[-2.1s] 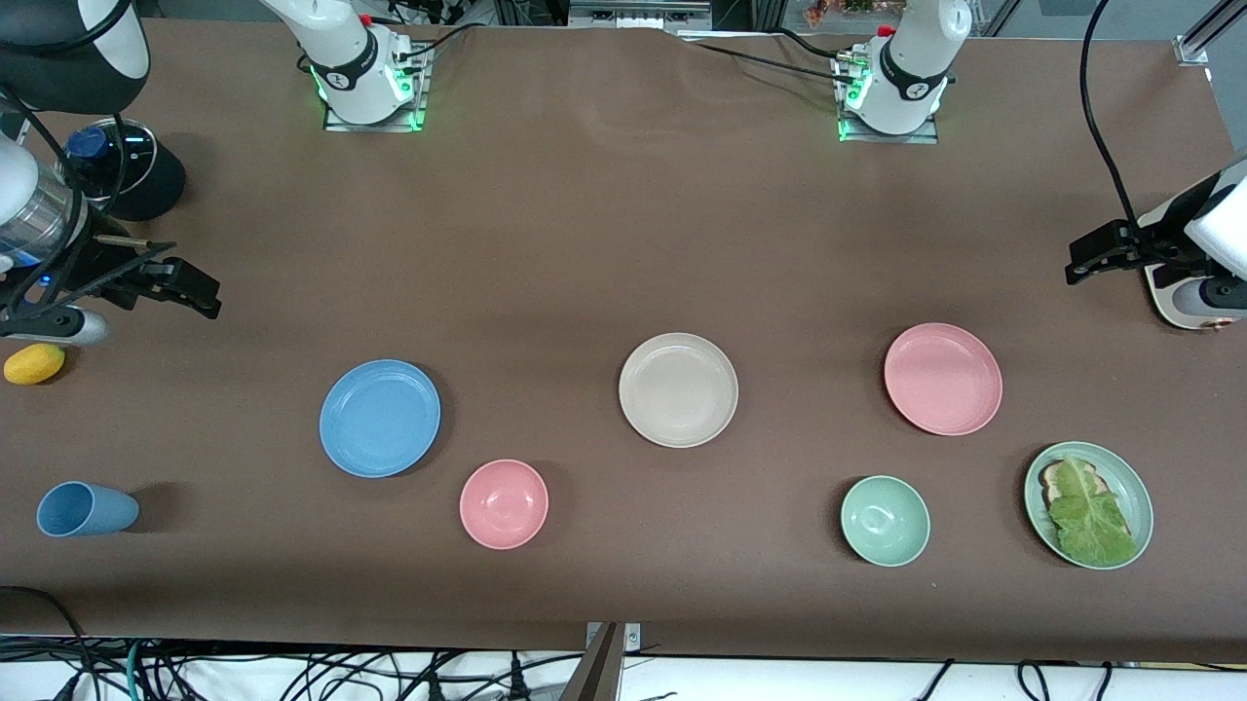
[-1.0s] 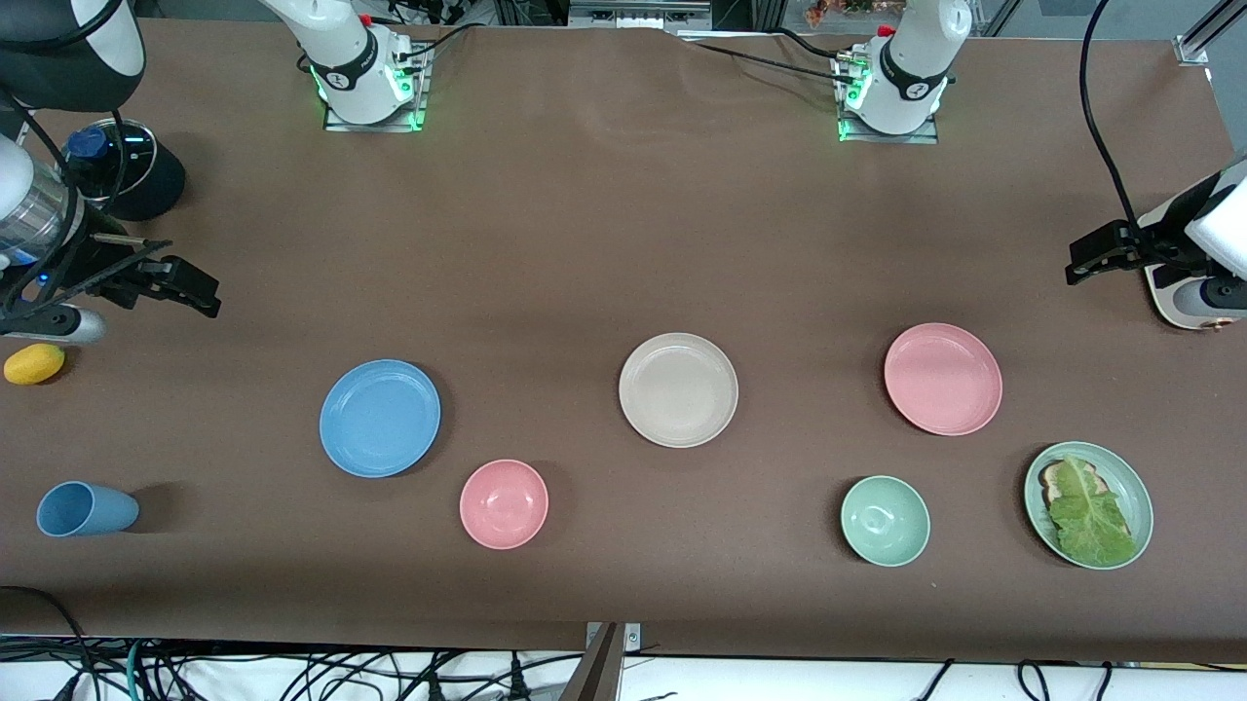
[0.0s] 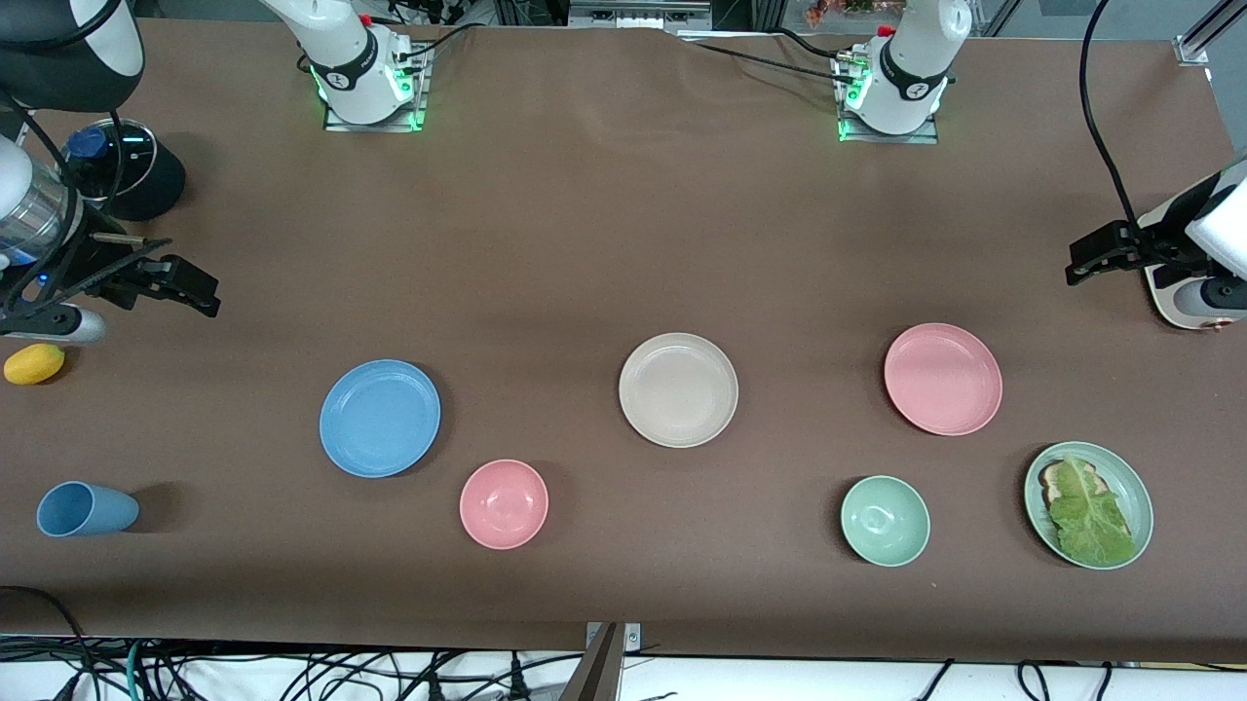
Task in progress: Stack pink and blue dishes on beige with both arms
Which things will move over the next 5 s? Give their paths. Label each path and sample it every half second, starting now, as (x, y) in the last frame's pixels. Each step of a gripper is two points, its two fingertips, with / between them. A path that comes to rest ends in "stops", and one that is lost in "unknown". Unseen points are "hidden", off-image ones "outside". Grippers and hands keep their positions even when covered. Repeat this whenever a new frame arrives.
robot's left gripper: (1072, 276)/(1153, 279) (1072, 277)/(1153, 279) (1073, 278)/(1154, 281) (1073, 278)/(1154, 281) (1073, 278)/(1154, 281) (1073, 278)/(1154, 281) (1073, 278)/(1154, 281) (1073, 278)/(1154, 281) (1072, 279)/(1154, 281) (1064, 285)/(1143, 288) (1035, 309)/(1108, 312)

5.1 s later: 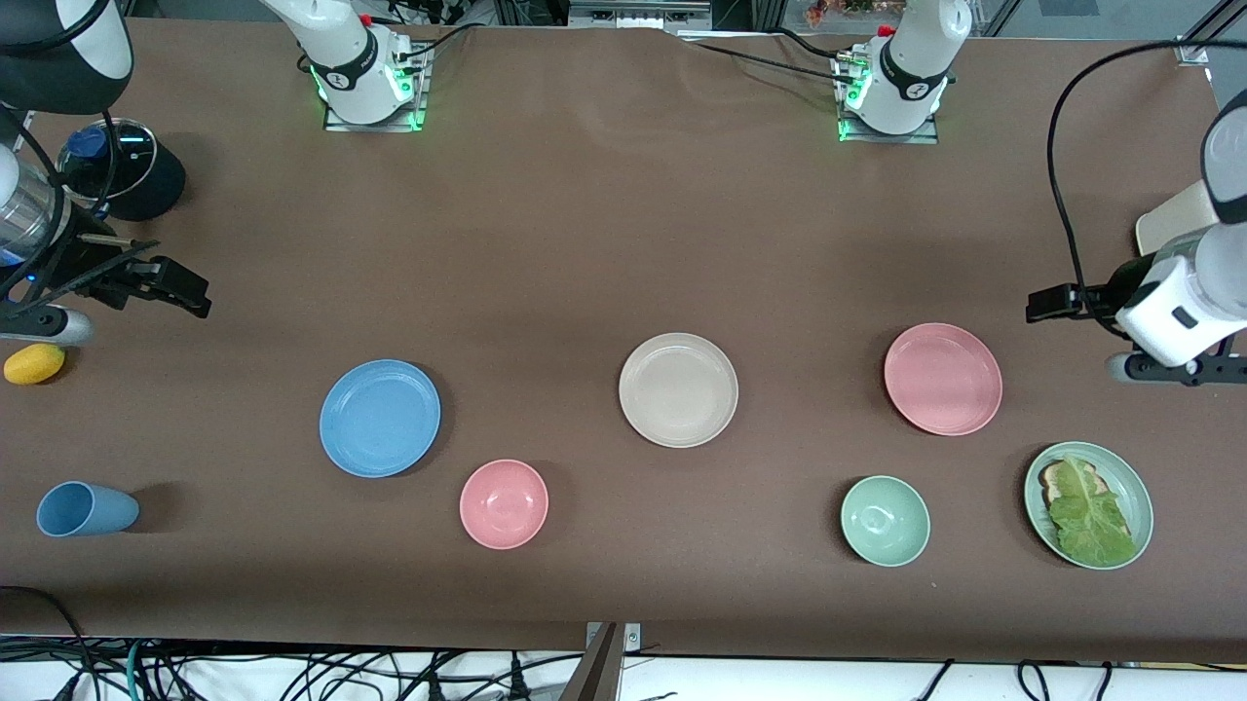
pink plate: (943, 378) (943, 378) (943, 378) (943, 378) (943, 378) (936, 376) (929, 375) (878, 371) (779, 370) (710, 373) (695, 380)
robot's left gripper: (1032, 314)/(1103, 316) (1029, 355)/(1094, 354) (1014, 367)/(1072, 367) (985, 361)/(1037, 361) (979, 363)/(1027, 360) (987, 364)/(1003, 362) (998, 366)/(1003, 366) (941, 359)/(944, 359) (838, 355)/(841, 355) (763, 365)/(766, 364) (750, 374)/(754, 373)

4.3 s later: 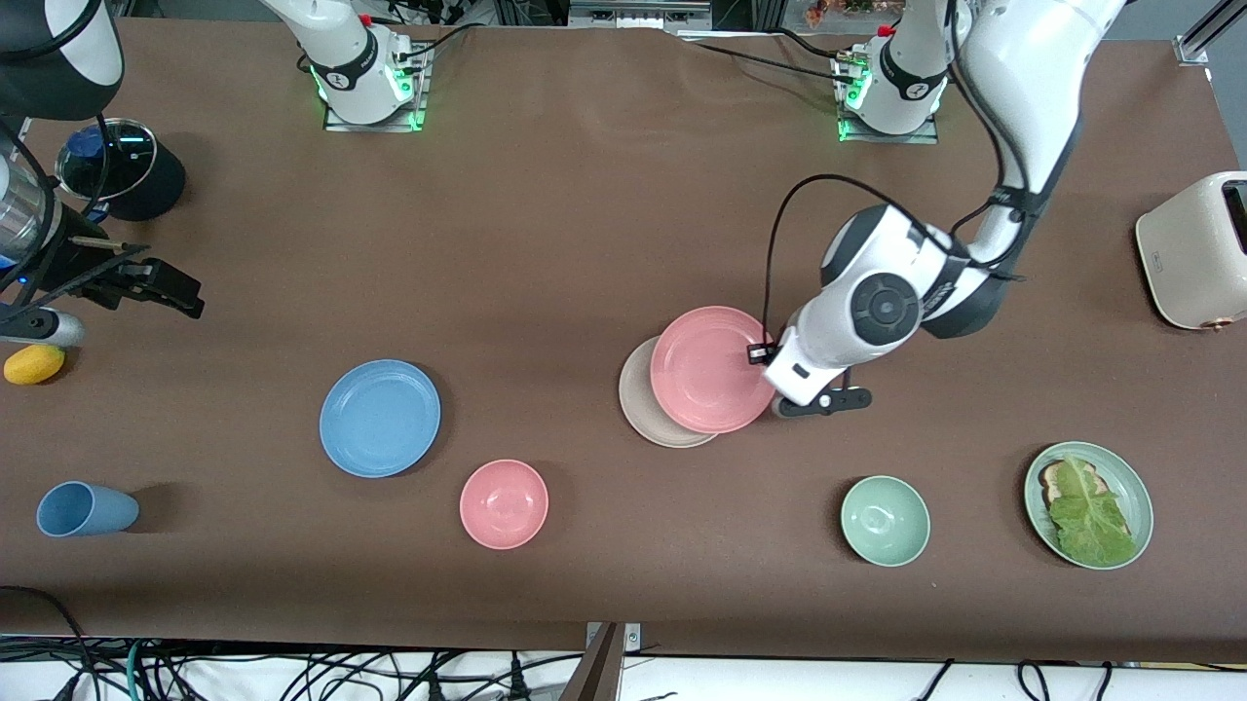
pink plate: (715, 370) (701, 377) (687, 385) stops
robot's left gripper: (773, 358)/(776, 358) (760, 372)/(762, 372) (743, 376)/(746, 376) (746, 392)/(775, 388) (788, 406)/(842, 399) (883, 411)/(940, 407) (964, 399)/(1025, 392) (1023, 350)/(1091, 345) (1076, 262)/(1156, 259) (1073, 238)/(1154, 237) (1080, 246)/(1159, 244)
robot's right gripper: (122, 303)/(197, 311) (120, 304)/(194, 311) (118, 306)/(191, 312) (116, 309)/(189, 315) (112, 315)/(185, 317) (180, 378)/(244, 377) (257, 425)/(311, 423) (290, 424)/(340, 423) (310, 421)/(343, 420) (326, 418)/(331, 418) (311, 431)/(314, 430)

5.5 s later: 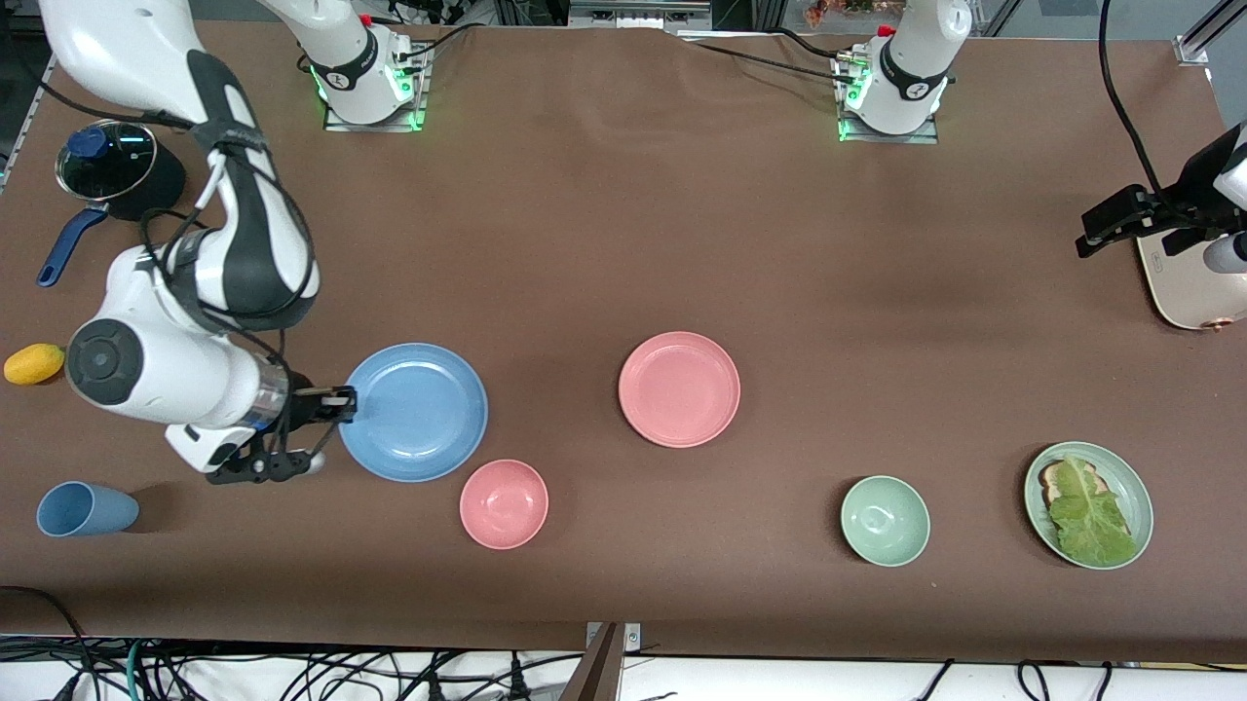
blue plate: (413, 411) (562, 380) (641, 374) (675, 385) stops
robot's right gripper: (346, 416)/(348, 416) (494, 372)/(497, 372) (611, 351)/(614, 351) (625, 364)/(628, 364) (623, 364)/(629, 366) (564, 374)/(603, 387) (470, 394)/(528, 409) (352, 378)/(415, 393) (232, 317)/(305, 323) (129, 246)/(206, 246) (125, 210)/(203, 210)

